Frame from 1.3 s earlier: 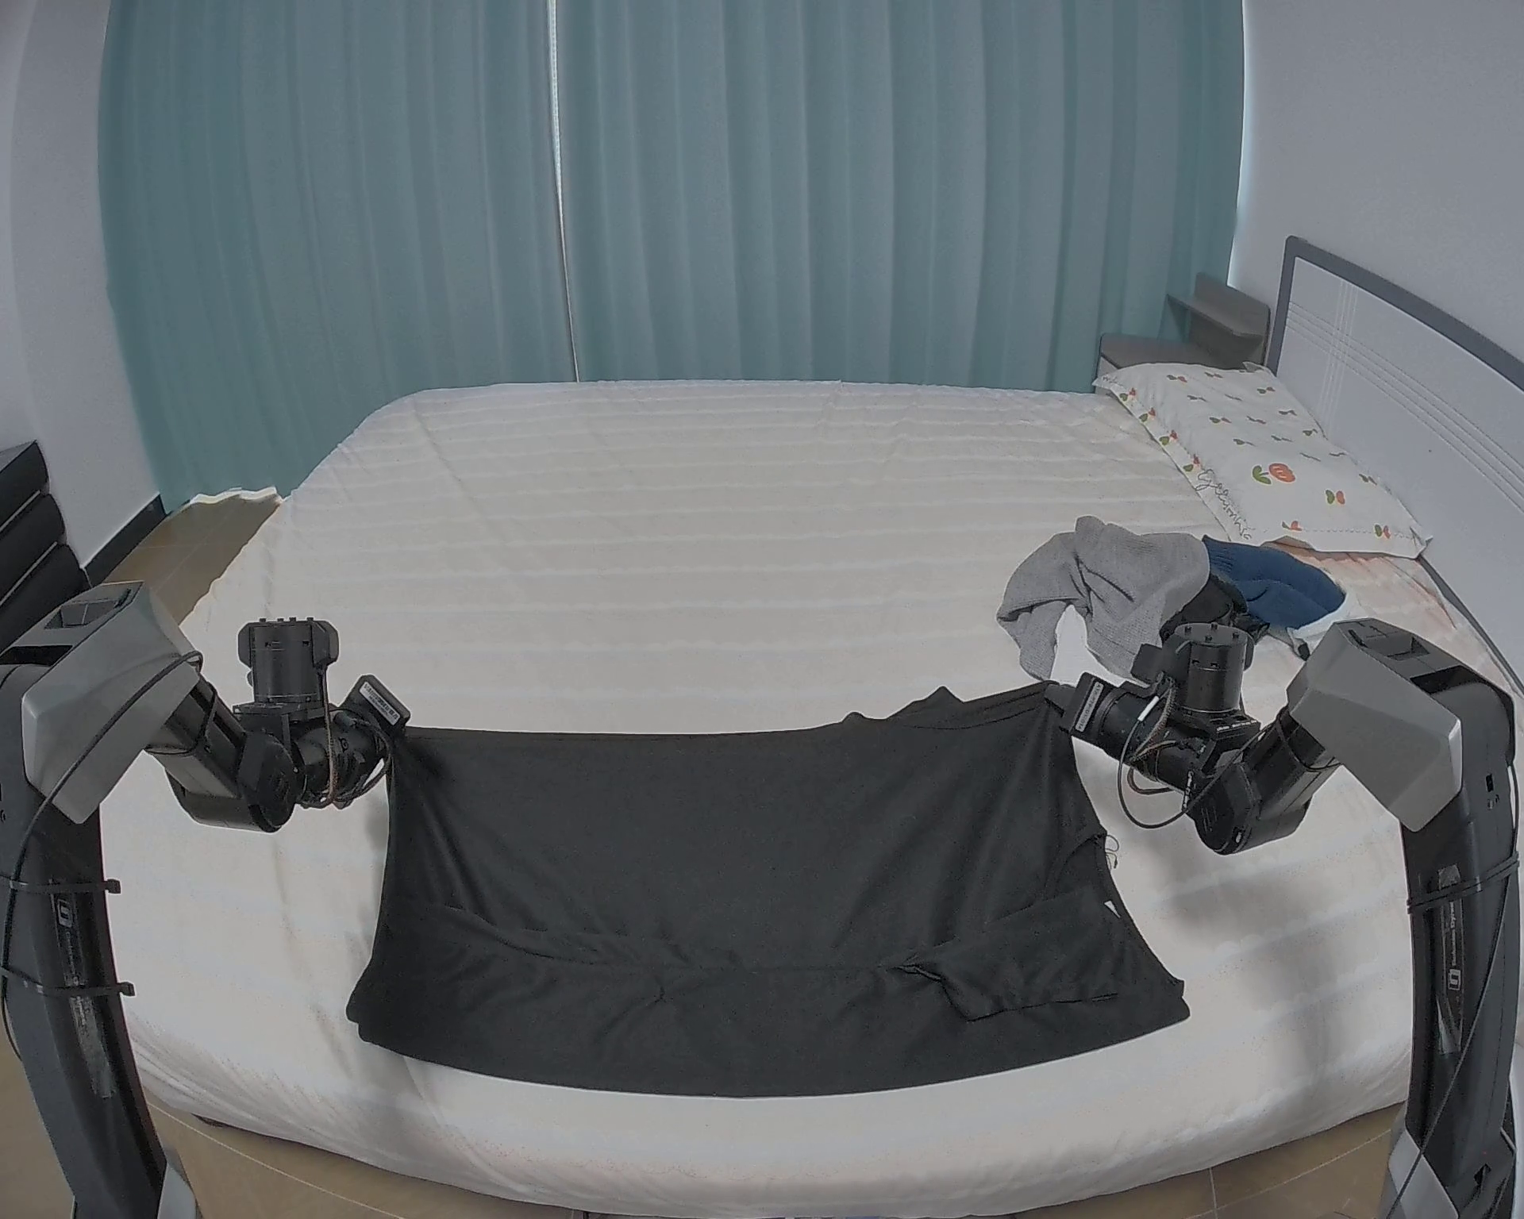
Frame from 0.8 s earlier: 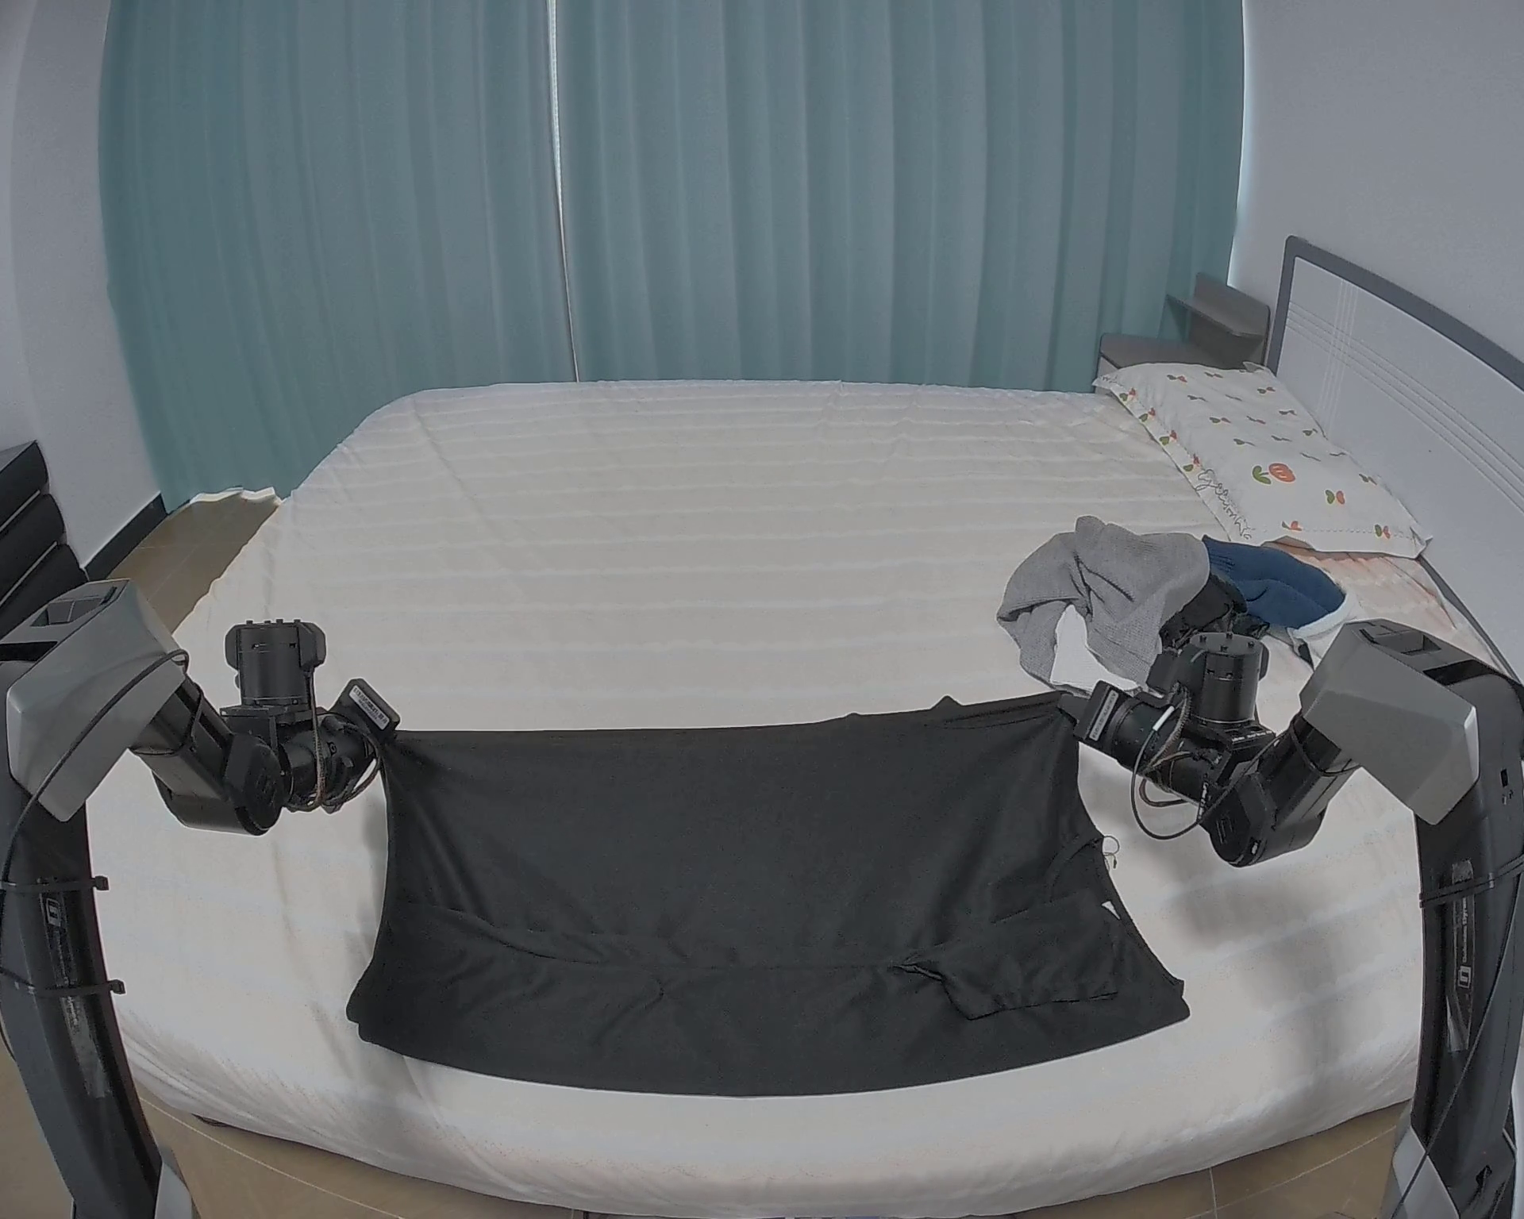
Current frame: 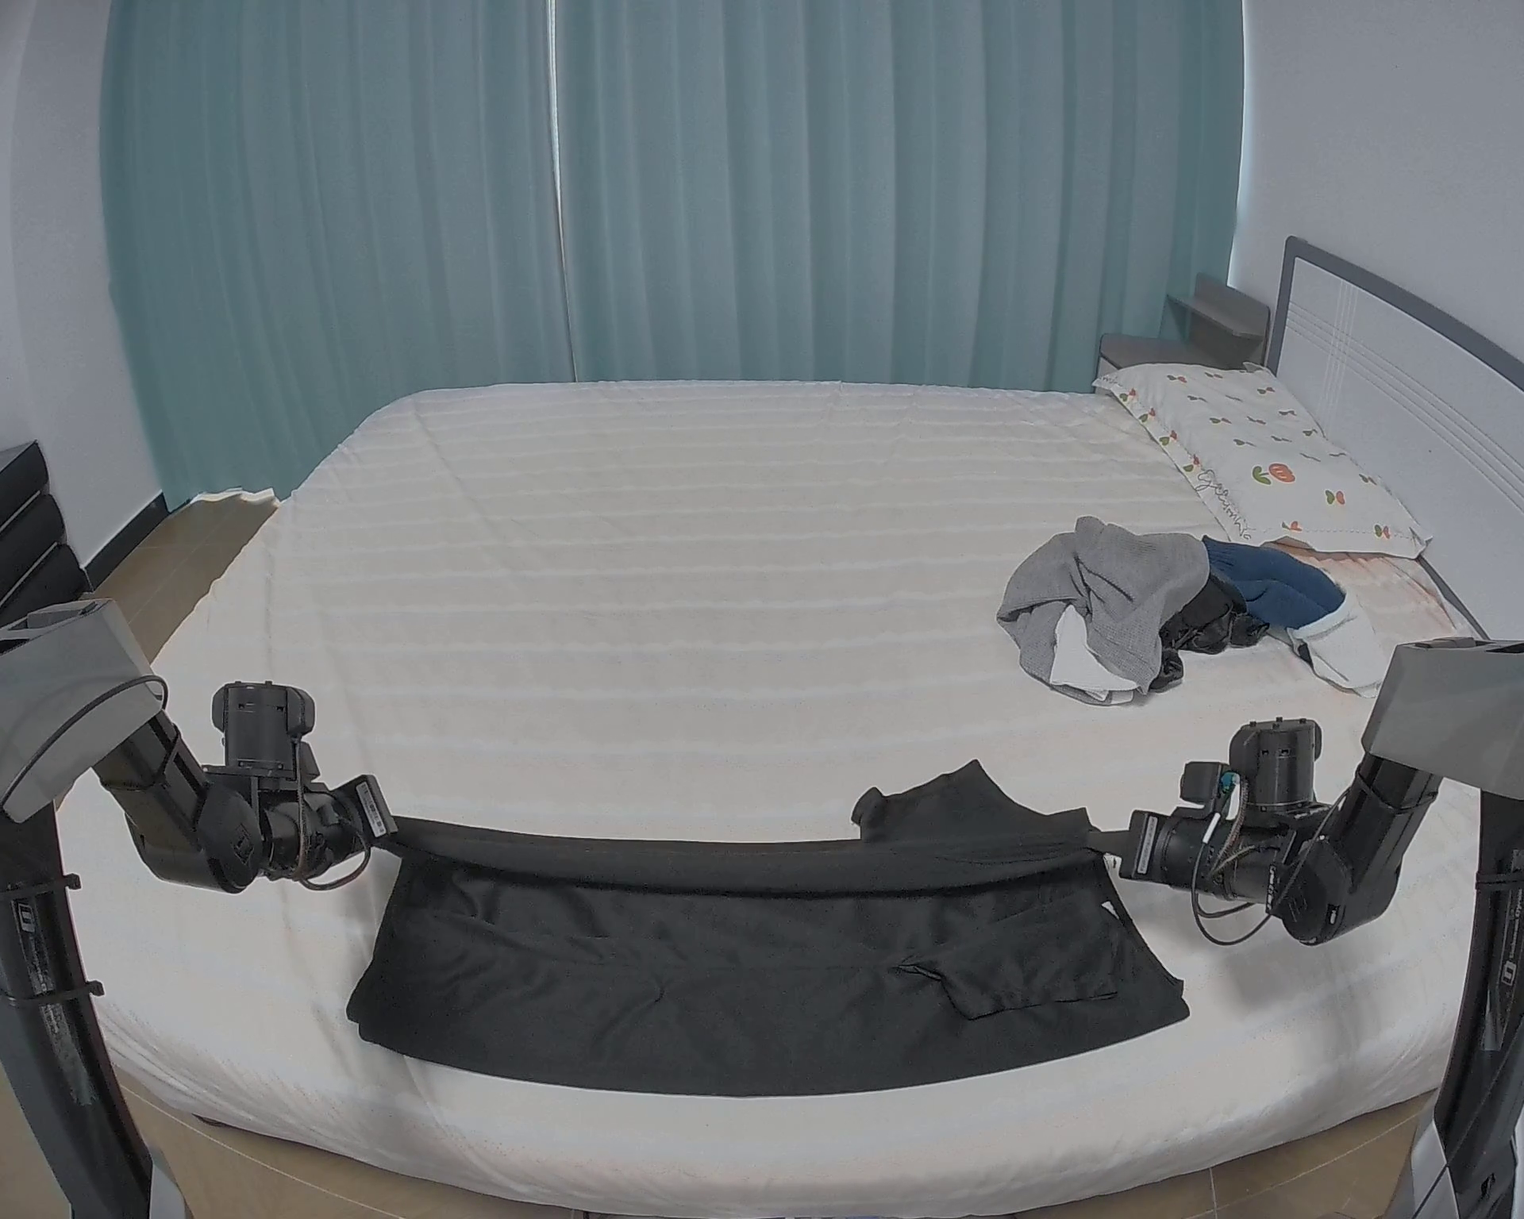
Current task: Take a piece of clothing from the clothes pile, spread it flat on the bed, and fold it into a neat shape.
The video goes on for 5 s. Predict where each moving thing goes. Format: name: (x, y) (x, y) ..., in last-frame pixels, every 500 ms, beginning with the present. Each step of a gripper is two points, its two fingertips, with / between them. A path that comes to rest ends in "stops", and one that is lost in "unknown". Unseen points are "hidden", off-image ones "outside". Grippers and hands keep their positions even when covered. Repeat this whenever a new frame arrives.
robot's left gripper: (374, 826)/(379, 824) (369, 888)/(375, 887) (363, 910)/(374, 908) (320, 901)/(410, 885) (345, 852)/(418, 798) (381, 870)/(454, 820) (392, 833)/(396, 830) (375, 822)/(378, 818) (375, 822)/(378, 819) (370, 823)/(374, 820) (348, 852)/(404, 800)
robot's right gripper: (1097, 826)/(1101, 827) (1108, 889)/(1112, 889) (1114, 899)/(1118, 898) (1086, 851)/(1153, 865) (1085, 806)/(1146, 846) (1074, 808)/(1135, 849) (1073, 812)/(1133, 853) (1068, 800)/(1126, 847) (1065, 810)/(1101, 836) (1098, 800)/(1102, 804) (1072, 785)/(1124, 825)

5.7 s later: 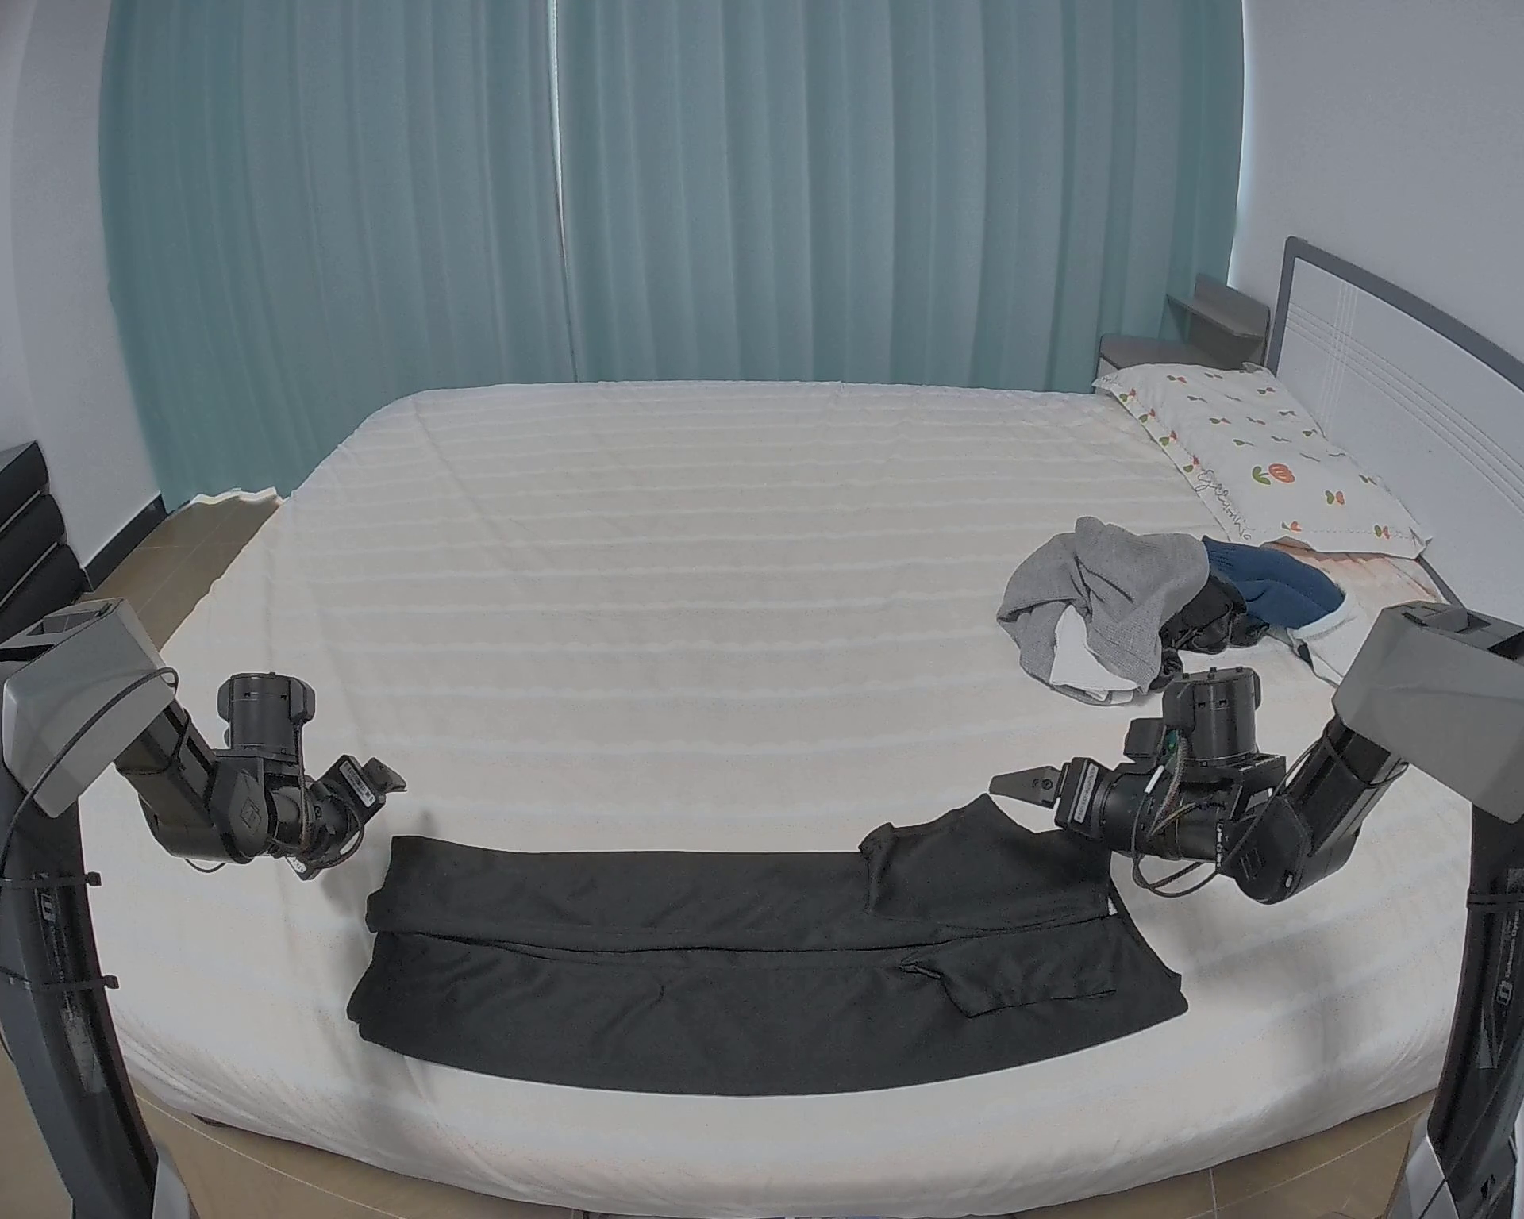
black shirt: (767, 959) (767, 959) (767, 959) (767, 962) (767, 962) (767, 962) (765, 958) (764, 932) (764, 913) (764, 896) (764, 893)
robot's left gripper: (337, 851)/(399, 787) (339, 856)/(402, 794) (339, 853)/(401, 790) (336, 853)/(398, 790) (333, 859)/(397, 796) (336, 873)/(404, 817) (336, 874)/(406, 814) (351, 955)/(419, 896) (366, 980)/(438, 922) (363, 973)/(436, 916) (400, 944)/(417, 931)
robot's right gripper: (999, 772)/(1069, 806) (980, 821)/(1052, 848) (1036, 845)/(1040, 847) (1068, 884)/(1072, 885) (1044, 910)/(1104, 916) (1081, 862)/(1145, 914) (1087, 898)/(1142, 962) (1069, 949)/(1128, 1009) (1067, 969)/(1128, 1028) (1071, 953)/(1131, 1014) (1056, 913)/(1113, 977)

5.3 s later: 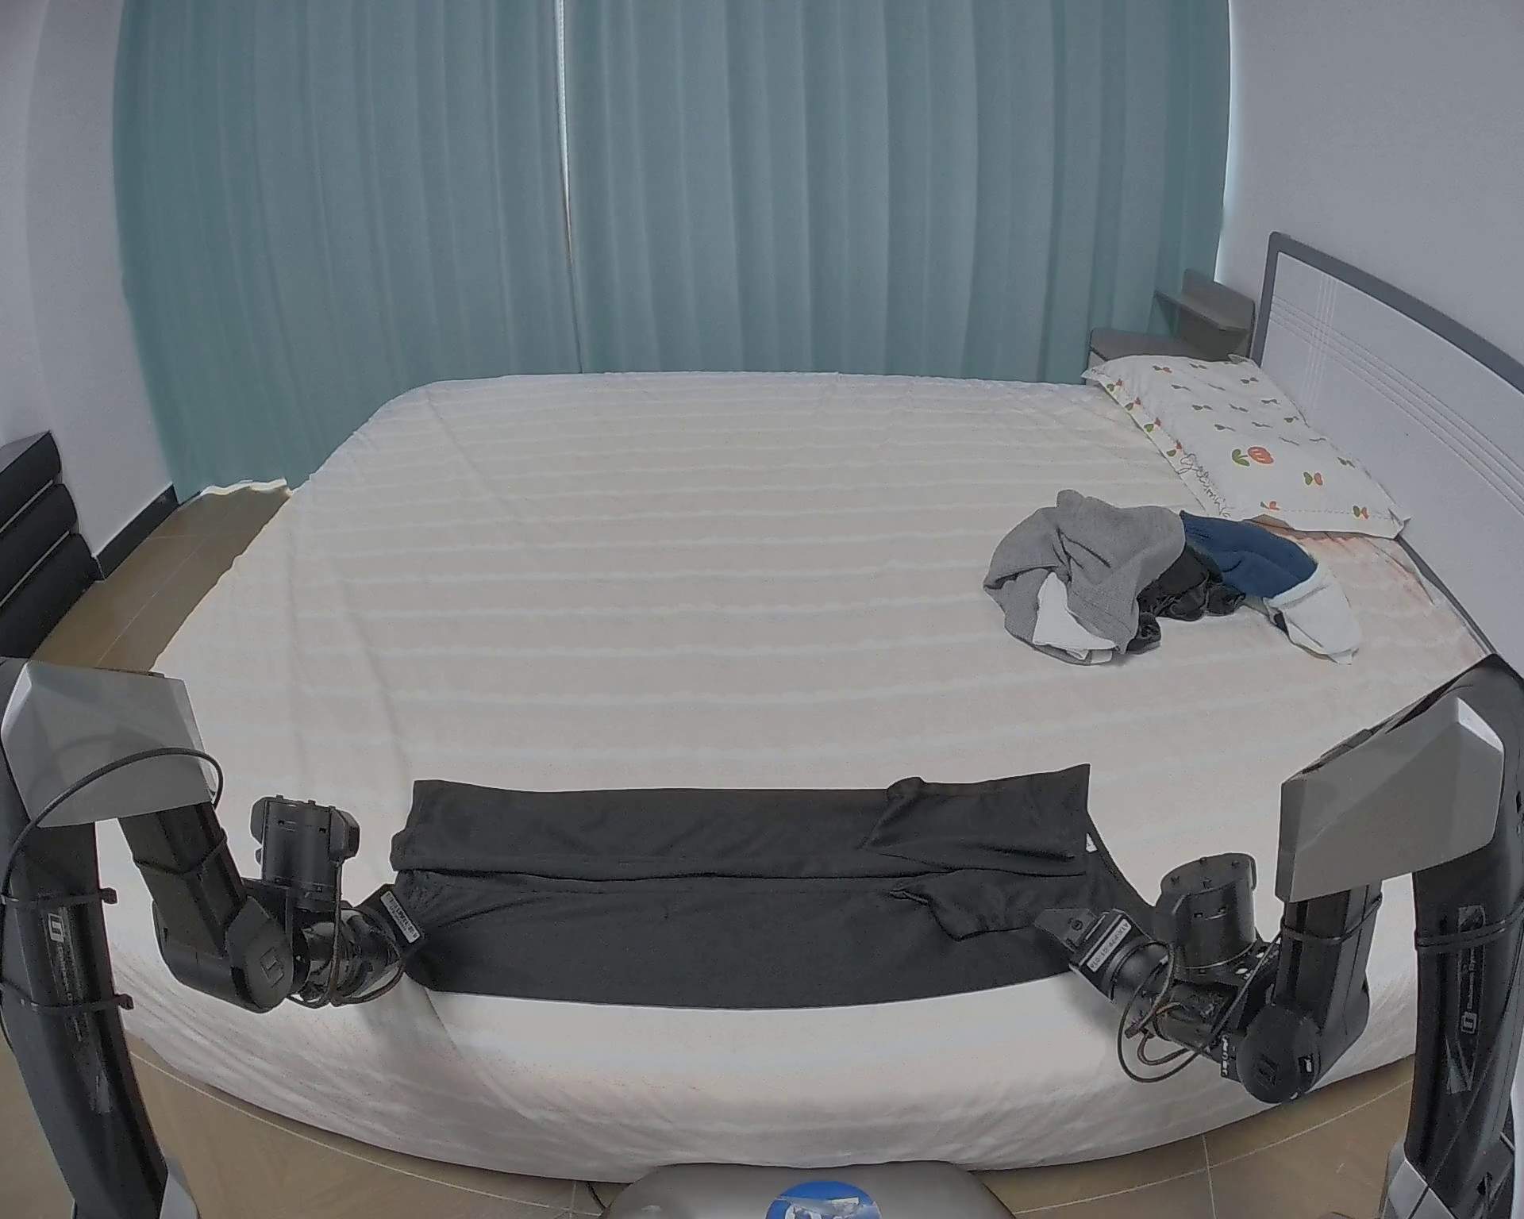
black shirt: (764, 893) (763, 897) (762, 901) (761, 909) (761, 921) (760, 933) (760, 933) (760, 933) (760, 933) (760, 930) (758, 913)
robot's left gripper: (405, 945)/(410, 941) (401, 952)/(406, 948) (385, 952)/(390, 949) (375, 983)/(381, 981) (333, 1004)/(422, 971) (331, 942)/(409, 892) (353, 897)/(433, 864) (381, 902)/(459, 877) (426, 909)/(432, 907) (422, 903)/(429, 901) (425, 891)/(431, 889)
robot's right gripper: (1047, 909)/(1109, 972) (1087, 925)/(1091, 928) (1114, 923)/(1117, 926) (1127, 947)/(1130, 951) (1106, 925)/(1170, 984) (1135, 891)/(1192, 959) (1140, 894)/(1193, 961) (1125, 916)/(1180, 981) stops

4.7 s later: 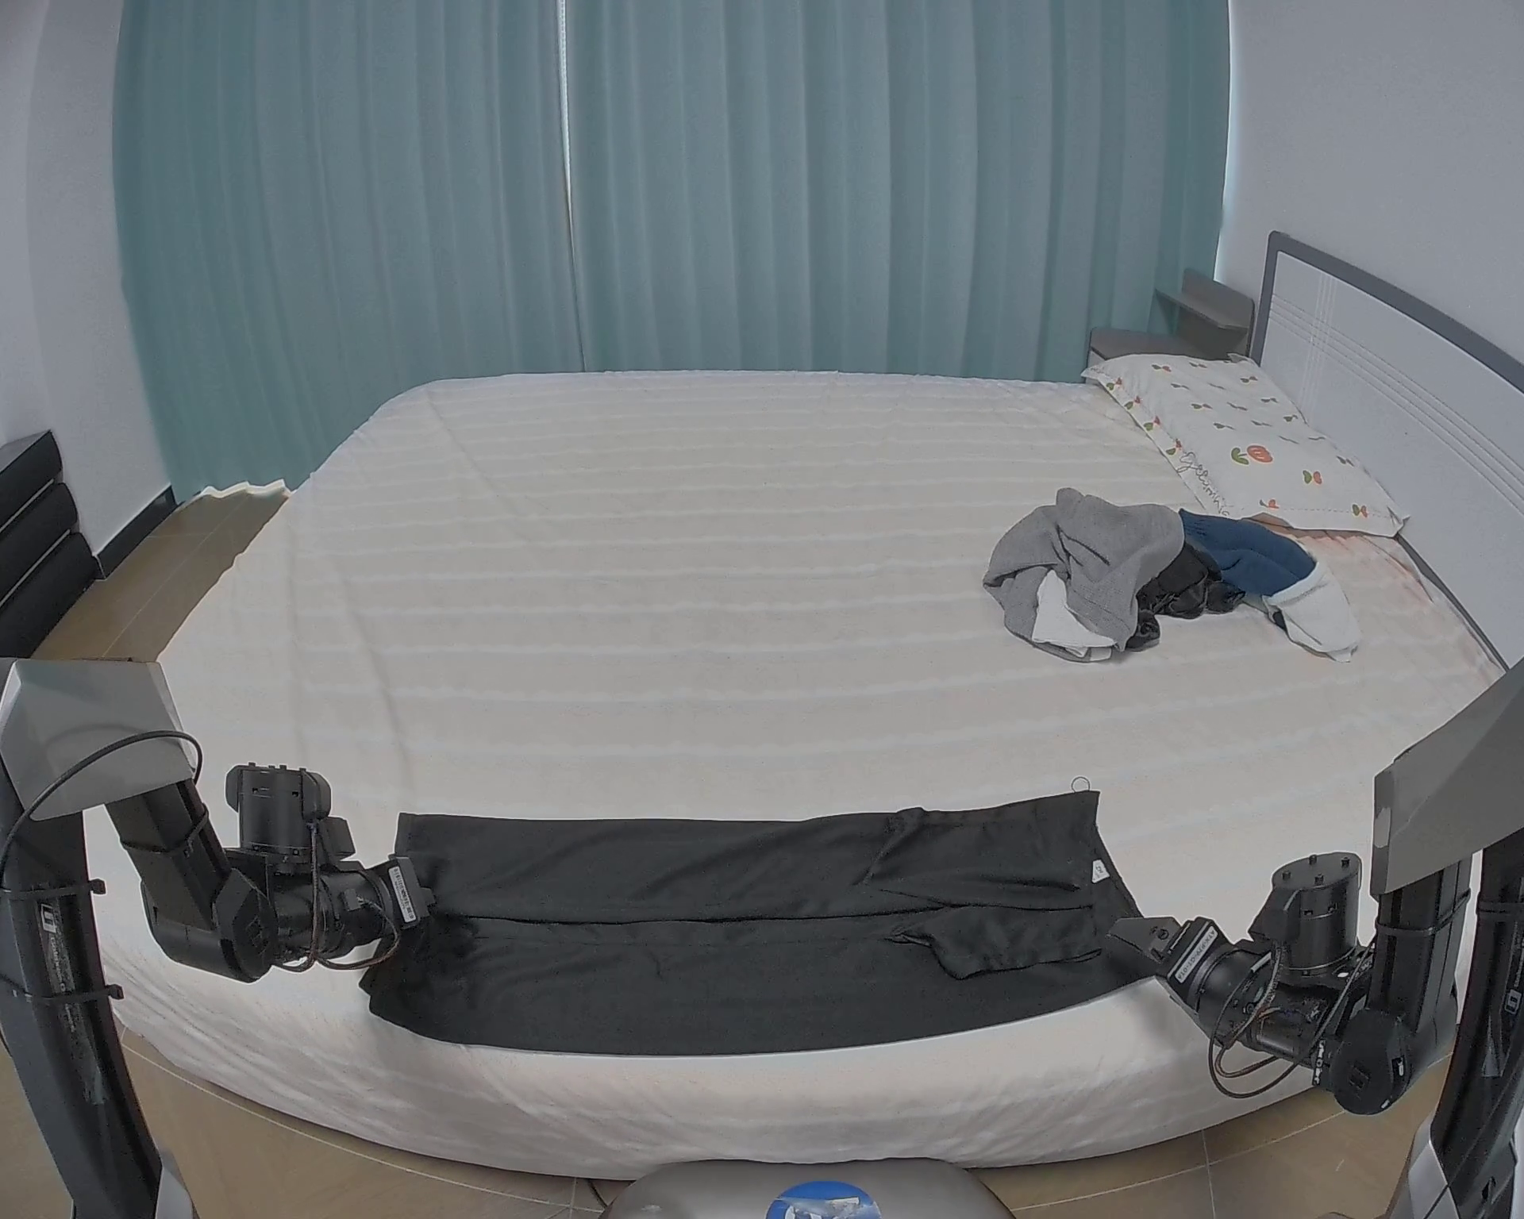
black shirt: (760, 929) (757, 902) (753, 900) (710, 898) (657, 895) (625, 897) (594, 899) (586, 901) (604, 902) (653, 903) (760, 904)
robot's left gripper: (422, 900)/(429, 898) (436, 875)/(442, 871) (453, 837)/(459, 833) (498, 802)/(506, 799) (591, 792)/(600, 789) (673, 778)/(682, 775) (641, 834)/(746, 789) (547, 865)/(647, 799) (443, 884)/(498, 785) (423, 904)/(469, 804) (423, 920)/(468, 821)
robot's right gripper: (1121, 919)/(1177, 983) (1121, 916)/(1176, 980) (1123, 913)/(1178, 978) (1123, 915)/(1178, 979) (1121, 916)/(1176, 980) (1119, 917)/(1175, 981) (1117, 920)/(1173, 984) (1112, 926)/(1170, 988) (1090, 923)/(1152, 980) (1012, 873)/(1094, 914) (869, 805)/(970, 831)

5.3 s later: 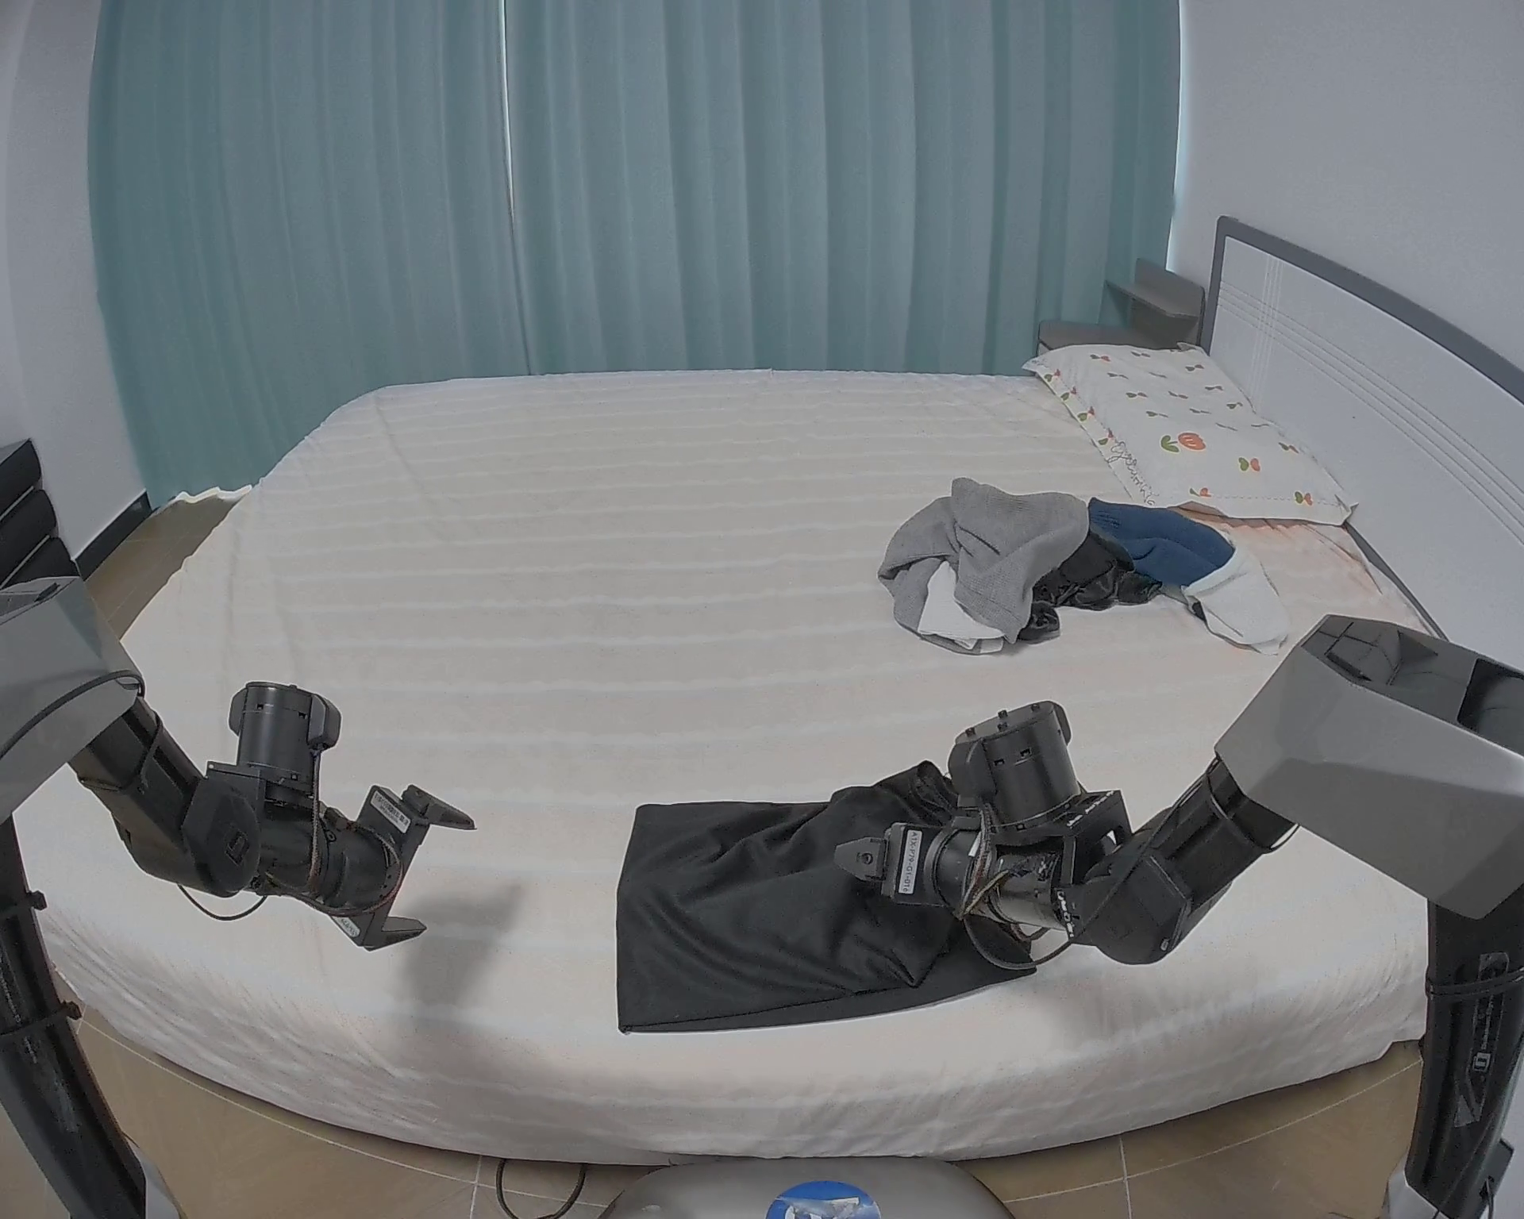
black shirt: (824, 905) (827, 912) (827, 917) (826, 917) (826, 917) (828, 917) (832, 917) (838, 948) (841, 973) stops
robot's right gripper: (848, 838)/(954, 852) (876, 857)/(985, 854) (980, 914)/(1087, 903) (1005, 910)/(1106, 904) (960, 882)/(1054, 886) (1016, 920)/(1021, 920) (1023, 936)/(1062, 932) (970, 801)/(1057, 816) (892, 789)/(977, 814) (889, 818)/(965, 838) (970, 827)/(974, 829)

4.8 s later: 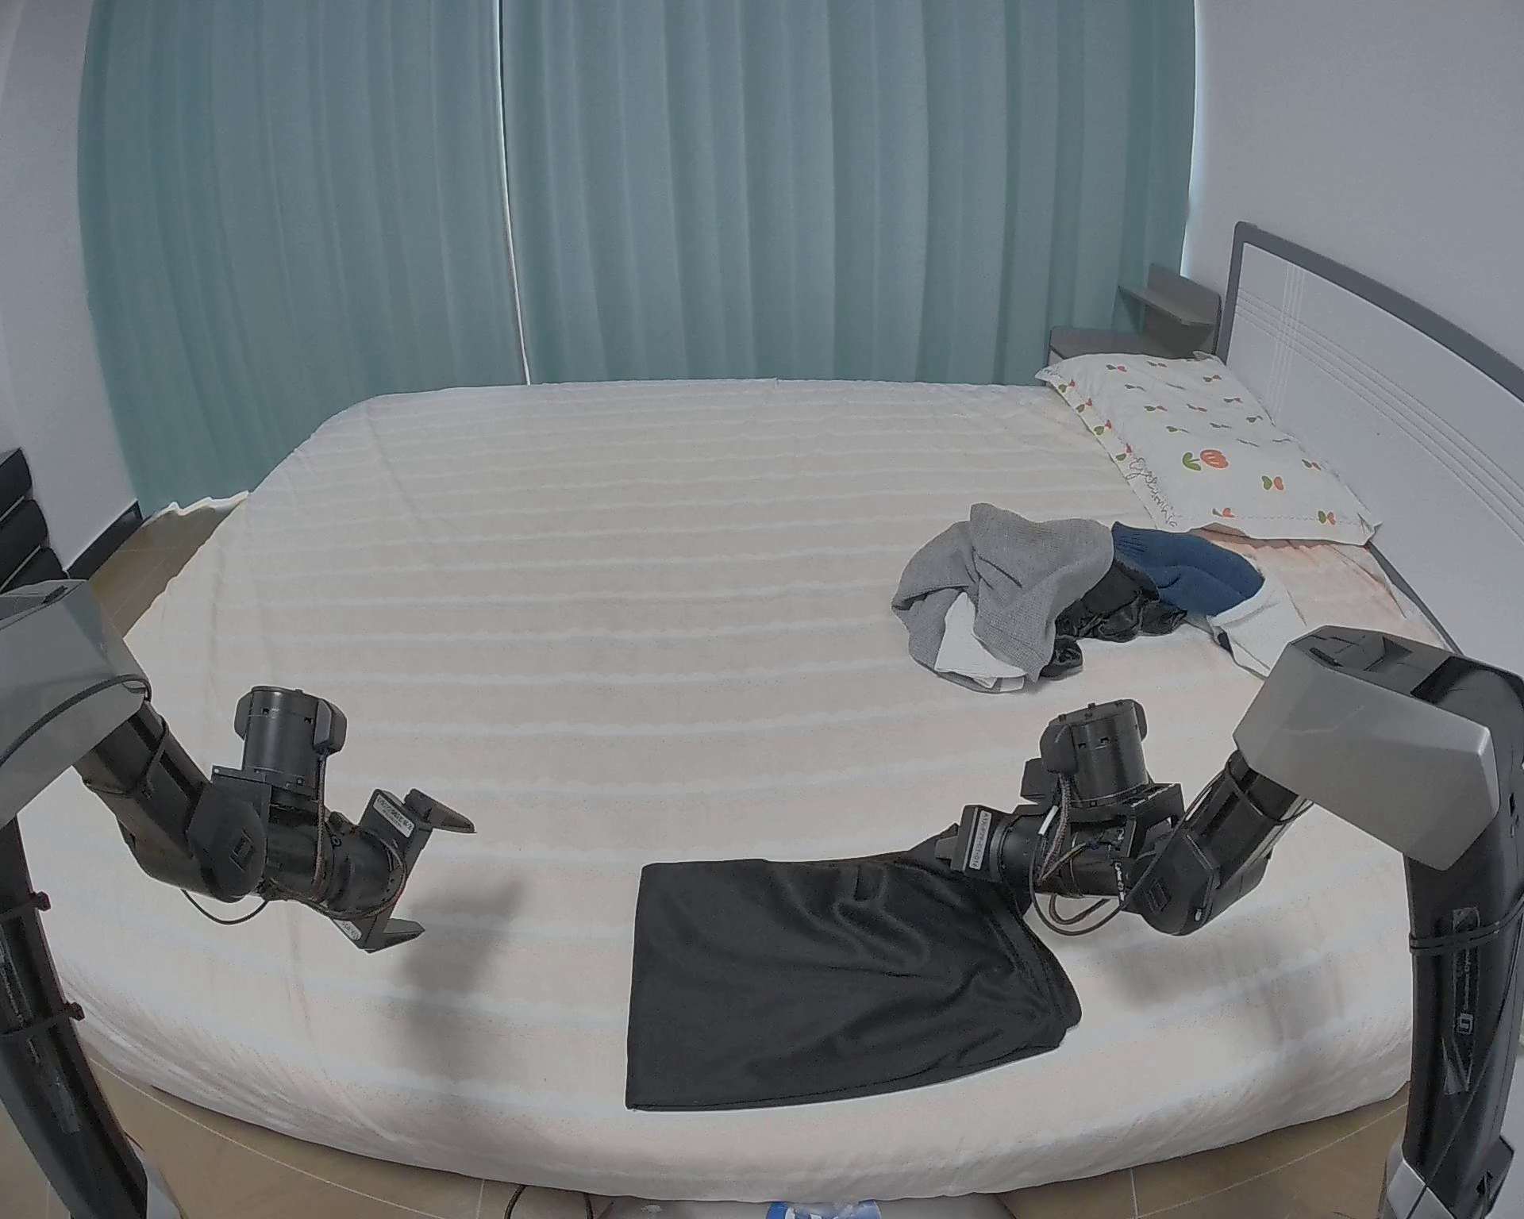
black shirt: (841, 976) (843, 969) (843, 969) (843, 968) (842, 958) (838, 933) (840, 933) (850, 933) stops
robot's left gripper: (421, 926)/(469, 830) (421, 935)/(475, 843) (425, 942)/(480, 852) stops
robot's right gripper: (941, 835)/(947, 837) (1000, 814)/(1004, 816) (1025, 824)/(1029, 825) (1004, 826)/(1065, 852) (1006, 898)/(1081, 917) (970, 946)/(1049, 957) (1027, 974)/(1033, 974) (1061, 982)/(1065, 982) (1064, 1000)/(1073, 998) (1023, 890)/(1097, 897) (978, 778)/(1048, 815)

